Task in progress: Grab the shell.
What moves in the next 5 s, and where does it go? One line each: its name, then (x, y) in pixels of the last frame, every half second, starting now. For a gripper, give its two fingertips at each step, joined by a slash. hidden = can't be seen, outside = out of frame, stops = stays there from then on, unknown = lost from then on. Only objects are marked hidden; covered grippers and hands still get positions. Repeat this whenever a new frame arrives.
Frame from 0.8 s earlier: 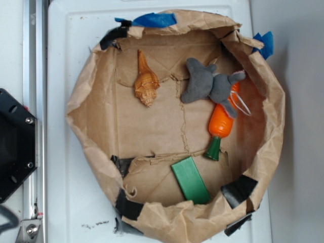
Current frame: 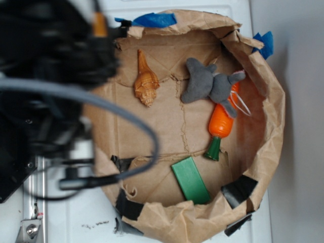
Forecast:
robot's right gripper: (92, 75)/(91, 151) (153, 99)/(128, 155) (152, 82)/(123, 125) (162, 82)/(132, 124) (170, 83)/(143, 121) (166, 88)/(138, 123) (161, 86)/(132, 122) (179, 71)/(150, 114) (180, 67)/(152, 108) (163, 82)/(134, 119) (168, 86)/(140, 122)

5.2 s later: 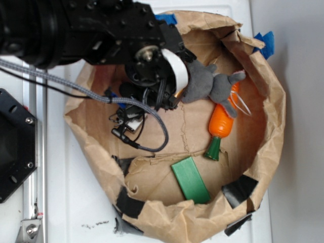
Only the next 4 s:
robot's right gripper: (171, 88)/(143, 124) (169, 90)/(140, 123) (156, 83)/(127, 117) (157, 80)/(128, 115) (157, 81)/(128, 115) (153, 83)/(129, 112) (152, 84)/(127, 112) (176, 95)/(154, 137) (168, 97)/(168, 149)

